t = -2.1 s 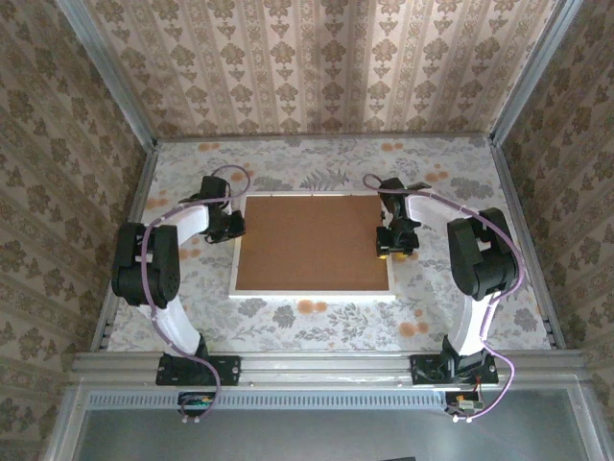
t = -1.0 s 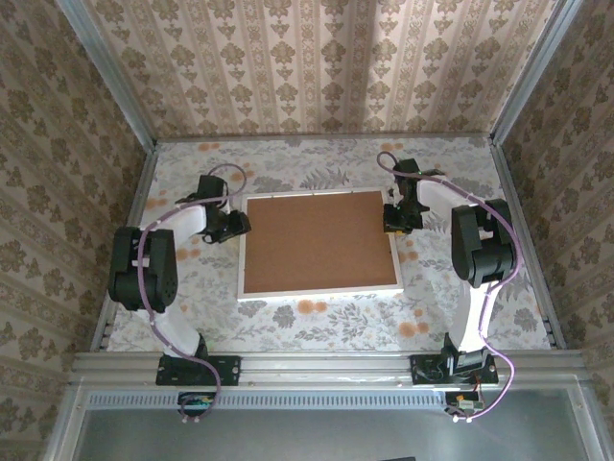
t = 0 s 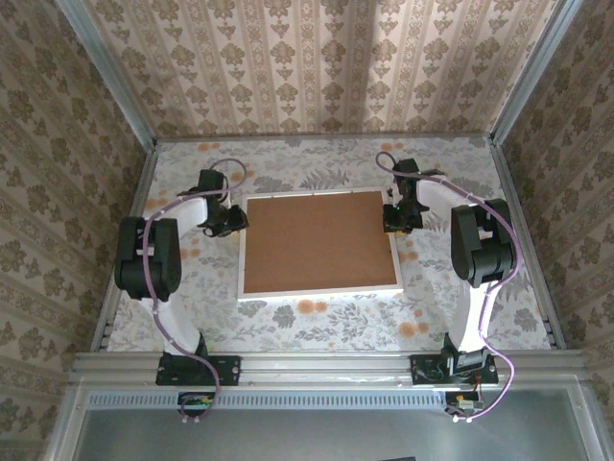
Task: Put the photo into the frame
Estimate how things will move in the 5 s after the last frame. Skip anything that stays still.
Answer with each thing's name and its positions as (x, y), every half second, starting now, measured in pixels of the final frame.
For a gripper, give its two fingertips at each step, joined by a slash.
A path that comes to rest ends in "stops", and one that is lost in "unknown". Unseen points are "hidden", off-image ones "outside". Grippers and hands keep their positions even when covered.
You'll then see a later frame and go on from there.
robot's left gripper: (238, 228)/(245, 226) (240, 229)/(246, 227) (241, 230)/(248, 227) (242, 229)/(252, 228) (242, 229)/(255, 228) (242, 229)/(256, 229) (231, 234)/(245, 229) (238, 233)/(248, 229) (239, 231)/(248, 227) (243, 227)/(254, 224) (243, 228)/(258, 226)

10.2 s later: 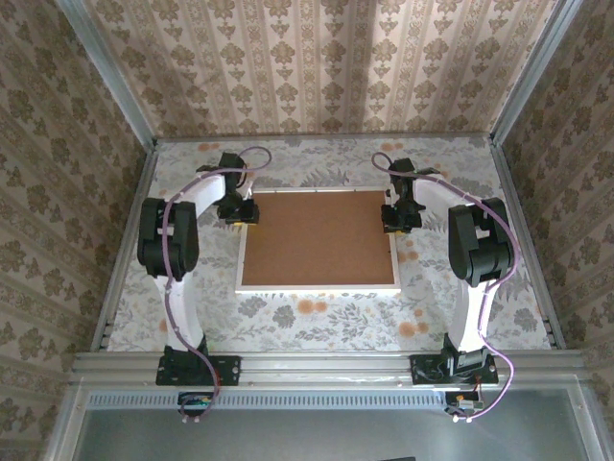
robot's left gripper: (244, 224)/(255, 224) (244, 224)/(257, 224) (245, 223)/(257, 222) (245, 223)/(259, 224) (246, 223)/(260, 223) (245, 223)/(261, 224) (245, 223)/(261, 223) (245, 223)/(261, 220) (246, 223)/(263, 222) (245, 232)/(261, 228) (233, 253)/(249, 246)
robot's right gripper: (388, 233)/(394, 233) (388, 233)/(394, 233) (389, 233)/(394, 233) (389, 233)/(394, 233) (389, 233)/(394, 233) (389, 233)/(394, 233) (389, 233)/(394, 233) (390, 233)/(395, 233) (390, 233)/(395, 233) (394, 229)/(398, 229) (399, 226)/(403, 226)

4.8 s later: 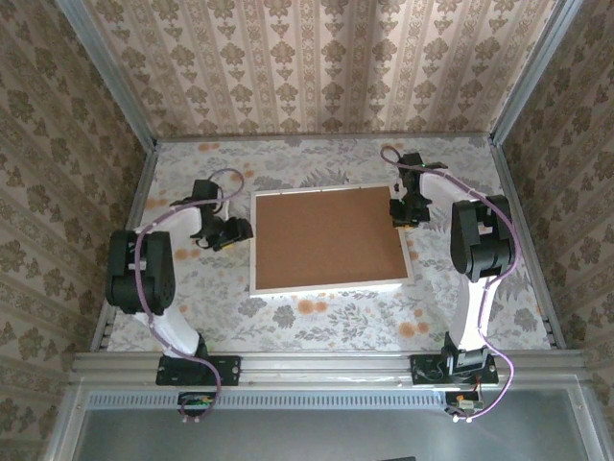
robot's left gripper: (233, 244)/(250, 237) (246, 270)/(258, 265) (249, 268)/(257, 264) (253, 269)/(263, 265) (254, 268)/(267, 265) stops

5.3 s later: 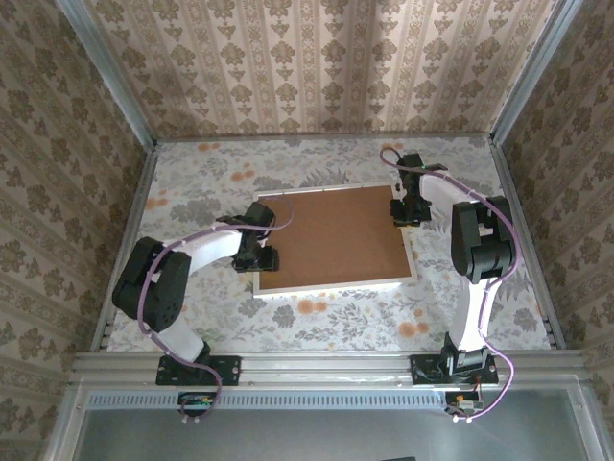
robot's left gripper: (254, 269)/(273, 269) (255, 270)/(271, 269) (254, 270)/(272, 272) (254, 270)/(270, 267) (253, 270)/(269, 264) (233, 275)/(253, 269) (243, 271)/(251, 266) (246, 271)/(253, 267) (248, 271)/(255, 266) (250, 271)/(259, 265) (251, 271)/(260, 266)

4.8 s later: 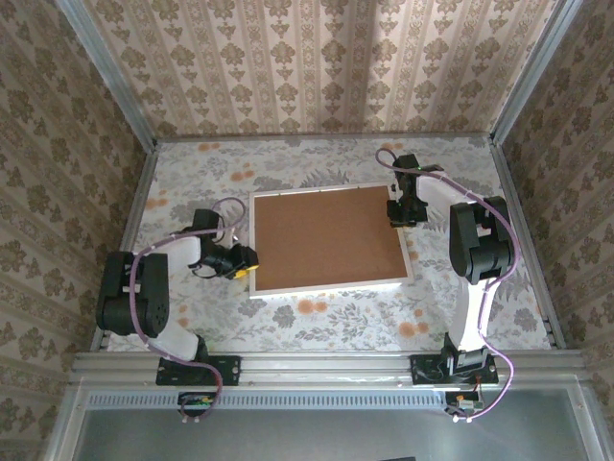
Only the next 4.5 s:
robot's left gripper: (250, 271)/(259, 266) (254, 270)/(263, 267) (254, 271)/(264, 269) (242, 263)/(258, 259) (240, 231)/(248, 227) (245, 227)/(252, 223) (246, 229)/(252, 225) (247, 229)/(254, 225) (248, 226)/(257, 222) (249, 227)/(260, 223)

